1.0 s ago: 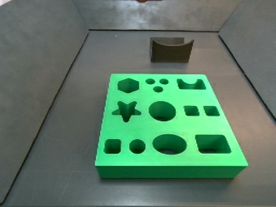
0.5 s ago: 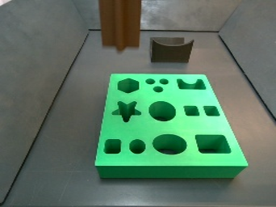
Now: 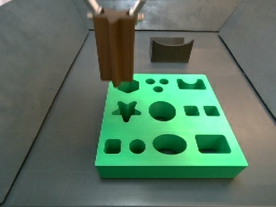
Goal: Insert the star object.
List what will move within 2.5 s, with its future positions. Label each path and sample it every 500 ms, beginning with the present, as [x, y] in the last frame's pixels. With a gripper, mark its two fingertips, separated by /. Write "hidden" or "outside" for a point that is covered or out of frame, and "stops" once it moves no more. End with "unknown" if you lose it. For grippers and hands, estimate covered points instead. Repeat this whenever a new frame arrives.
brown star peg: [115, 47] [121, 71] [124, 87] [126, 92] [121, 98] [119, 103]
green shape-sorter board: [166, 128] [166, 128] [167, 128] [165, 128] [160, 128] [157, 127]
robot gripper: [102, 19]/[129, 20] [108, 47]/[135, 48] [113, 65]/[138, 67] [115, 70]/[139, 71] [110, 79]/[133, 80] [108, 85]/[131, 86]

